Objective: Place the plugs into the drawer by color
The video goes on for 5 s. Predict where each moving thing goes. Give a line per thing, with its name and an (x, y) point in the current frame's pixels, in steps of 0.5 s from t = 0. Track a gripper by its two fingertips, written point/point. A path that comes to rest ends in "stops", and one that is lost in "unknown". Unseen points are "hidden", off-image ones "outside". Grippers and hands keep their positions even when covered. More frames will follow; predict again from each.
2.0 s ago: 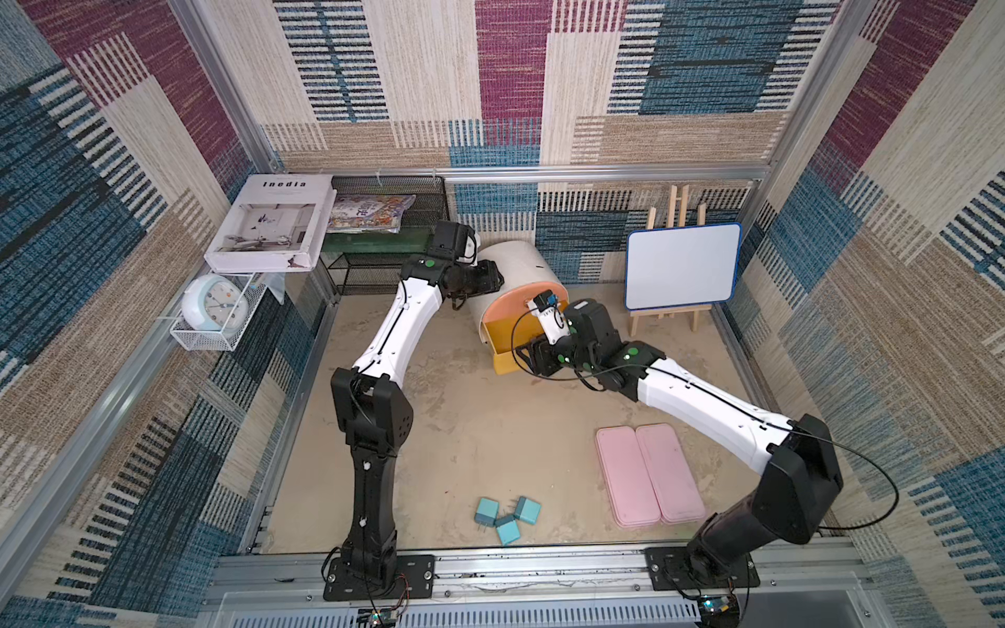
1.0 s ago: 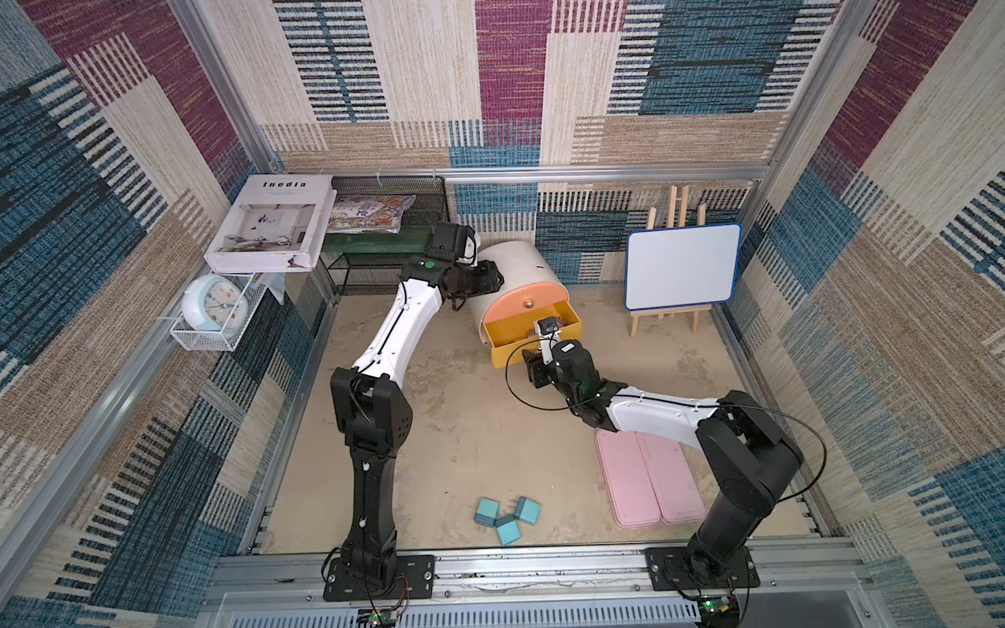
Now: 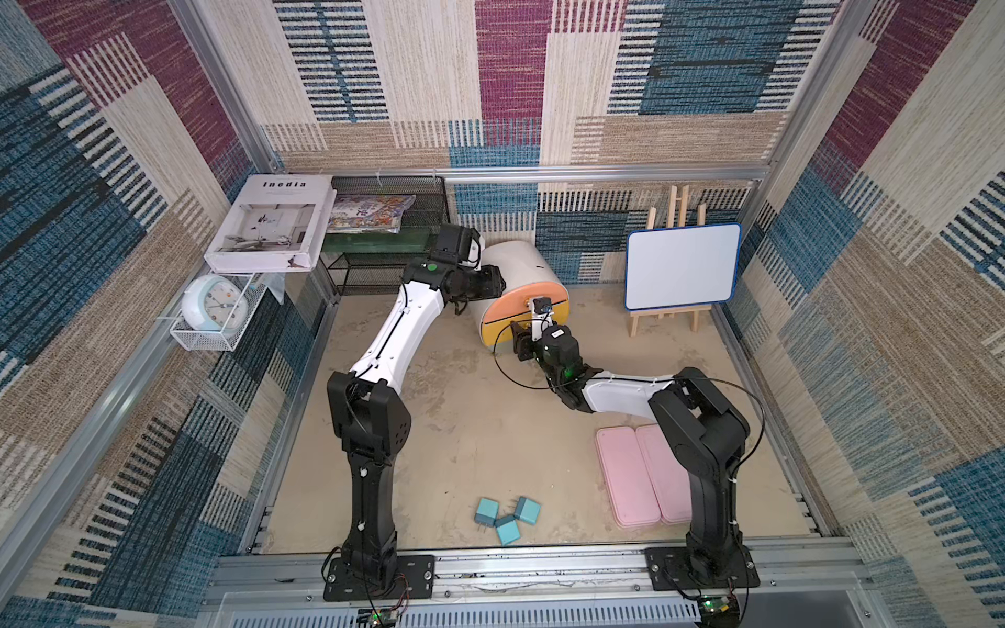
yellow drawer: (526, 325) (526, 325) (526, 325) (528, 326) (532, 328) (543, 336) (545, 336) (540, 334) (532, 331) stops
grey-green drawer: (525, 342) (525, 342) (525, 342) (526, 343) (529, 345) (540, 353) (542, 355) (537, 352) (531, 348) stops
left gripper: (504, 278)/(502, 294) (506, 261)/(504, 278) (509, 251)/(503, 269) (513, 247)/(504, 265) (518, 251)/(507, 268) (517, 262)/(506, 278) (512, 261)/(502, 276) (508, 262)/(498, 277) (503, 263)/(494, 278) (506, 270)/(496, 284) (512, 277)/(502, 292)
right gripper: (513, 327)/(526, 325) (520, 323)/(531, 323) (529, 346)/(540, 344) (535, 360)/(546, 357) (539, 363)/(550, 358) (548, 356)/(556, 352) (542, 358)/(551, 353) (543, 357)/(552, 352) (546, 357)/(553, 350) (539, 351)/(547, 345) (524, 341)/(533, 337)

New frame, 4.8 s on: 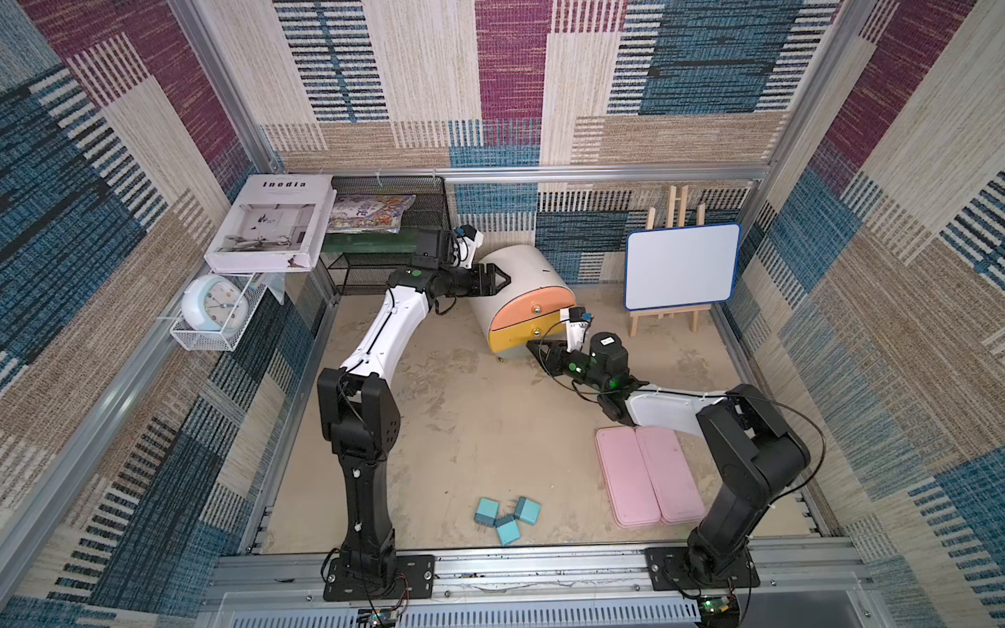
left gripper: (510, 276)/(501, 290) (514, 279)/(504, 294) (513, 247)/(503, 265) (512, 244)/(502, 261) (513, 246)/(502, 263) (513, 249)/(500, 265) (510, 254)/(498, 269) (508, 258)/(496, 273) stops
right gripper: (528, 345)/(537, 341) (518, 335)/(528, 332) (528, 332)/(537, 328) (535, 339)/(544, 336) (540, 340)/(550, 337) (545, 340)/(555, 337) (548, 347)/(557, 344) (551, 354)/(559, 350) (550, 356)/(557, 353) (545, 352)/(551, 347) (542, 349)/(548, 345)

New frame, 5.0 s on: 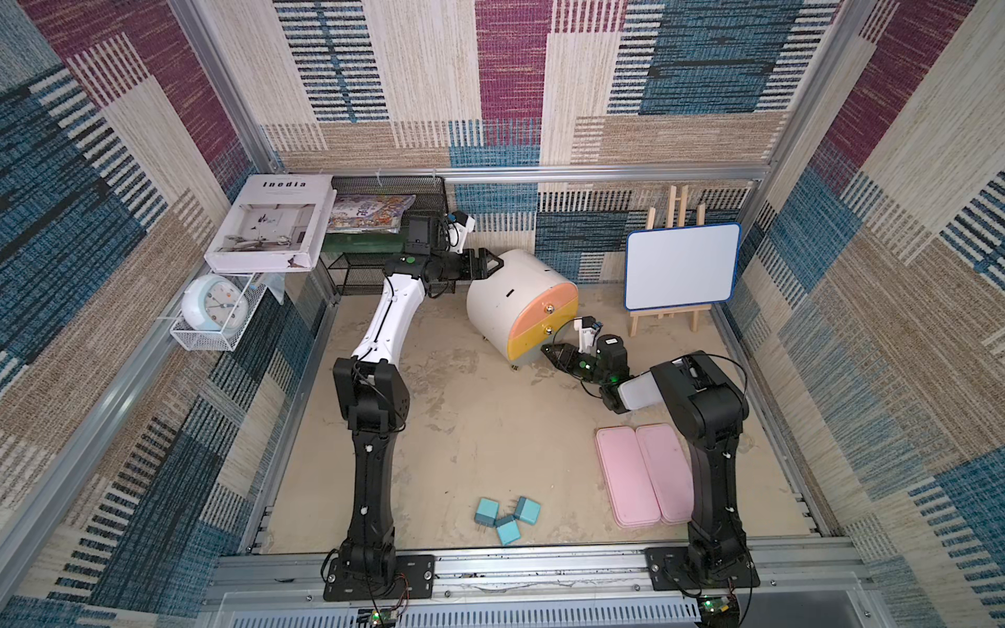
white rounded drawer cabinet: (523, 308) (522, 306) (524, 311) (526, 317) (529, 322) (531, 328) (532, 328) (534, 327) (541, 324) stops
yellow drawer: (543, 330) (543, 328) (542, 334) (541, 342) (543, 349) (545, 356) (545, 356) (547, 355) (553, 352) stops
grey-green drawer: (540, 349) (540, 347) (541, 354) (542, 363) (543, 371) (545, 378) (545, 377) (547, 377) (552, 377) stops
left gripper: (502, 261)/(492, 275) (501, 263)/(490, 276) (499, 263)/(488, 276) (498, 262)/(488, 277) (502, 264)/(491, 279) (506, 265)/(495, 281) (525, 323)/(509, 344) (532, 354)/(517, 373) (536, 358)/(522, 375) (537, 353)/(523, 371) (536, 349)/(523, 369)
right gripper: (542, 349)/(548, 345) (542, 349)/(548, 345) (544, 360)/(550, 356) (547, 374)/(552, 369) (549, 383)/(554, 379) (551, 392)/(556, 388) (550, 391)/(555, 386) (551, 392)/(555, 388) (553, 394)/(559, 390) (554, 398)/(561, 395) (546, 427)/(556, 428)

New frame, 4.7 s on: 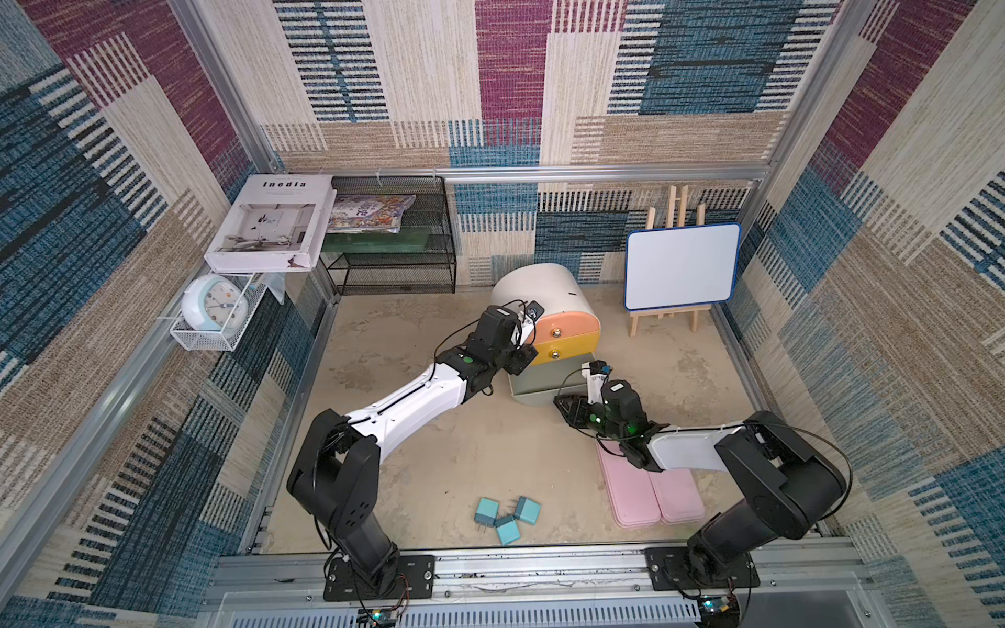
teal plug: (528, 510) (528, 510) (528, 510) (528, 510) (526, 509) (529, 491) (532, 469) hidden hidden hidden (557, 385)
left gripper: (537, 353)/(523, 371) (536, 346)/(524, 368) (534, 339)/(524, 366) (534, 342)/(523, 369) (534, 345)/(523, 372) (535, 335)/(526, 362) (537, 322)/(529, 350) (543, 305)/(535, 333) stops
right gripper: (554, 400)/(561, 397) (541, 445)/(553, 449) (527, 490)/(546, 501) (520, 518)/(537, 509) (520, 515)/(534, 505) (523, 498)/(537, 487) (526, 477)/(540, 465) (576, 377)/(589, 371) (581, 373)/(593, 368) stops

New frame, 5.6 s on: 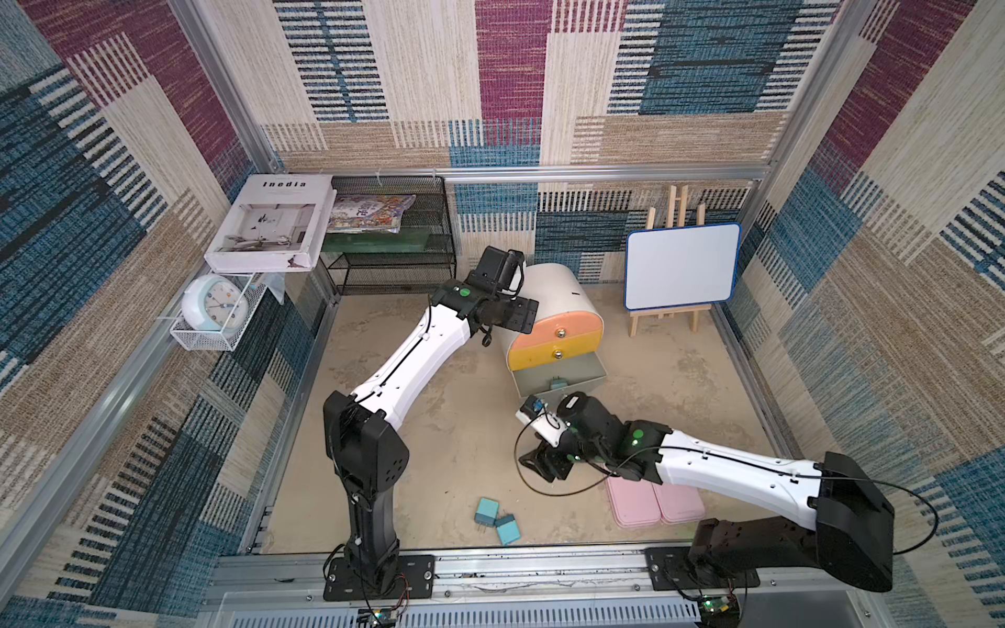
teal plug: (507, 529) (507, 529) hidden hidden hidden hidden hidden hidden hidden (556, 374) (556, 374)
right gripper: (521, 462)/(542, 473) (505, 527)/(527, 533) (499, 534)/(519, 529) (508, 530)/(523, 519) (514, 516)/(529, 506) (544, 422)/(558, 413) (580, 374)/(592, 367) (585, 369)/(598, 363) (582, 369)/(596, 363) (572, 378)/(590, 373) (512, 473)/(530, 465)

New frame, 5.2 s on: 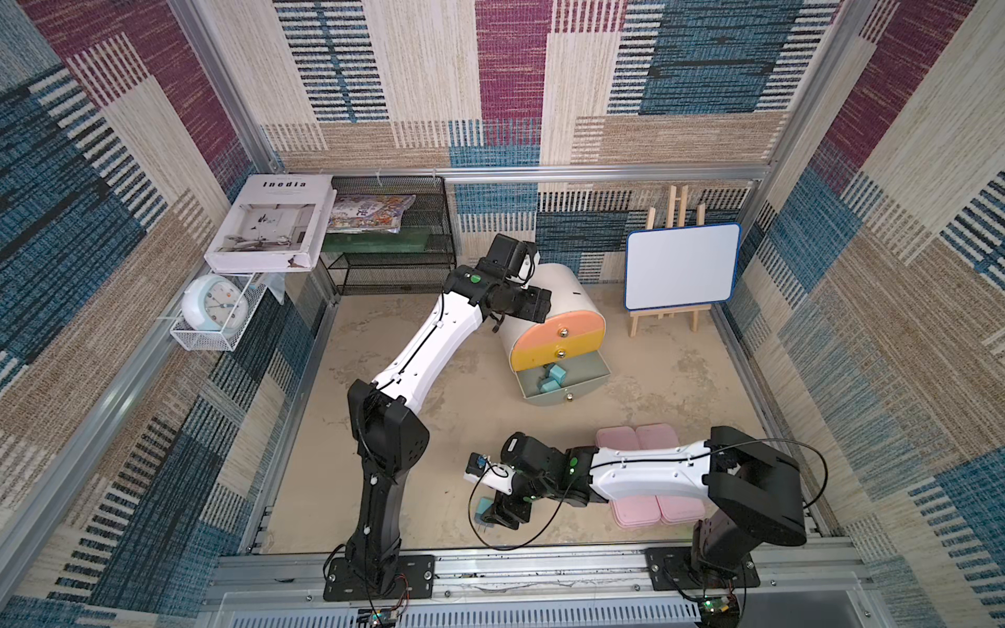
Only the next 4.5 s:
teal plug: (487, 512) (487, 512) (488, 505) (512, 446) (537, 388) (535, 378) (547, 373) (558, 368) stops
right gripper: (484, 517)/(502, 507) (484, 521)/(497, 505) (484, 516)/(496, 497) (506, 457)/(520, 439) (531, 397)/(546, 382) (531, 386)/(545, 372) (544, 393)/(557, 383) (557, 400)/(569, 393) stops

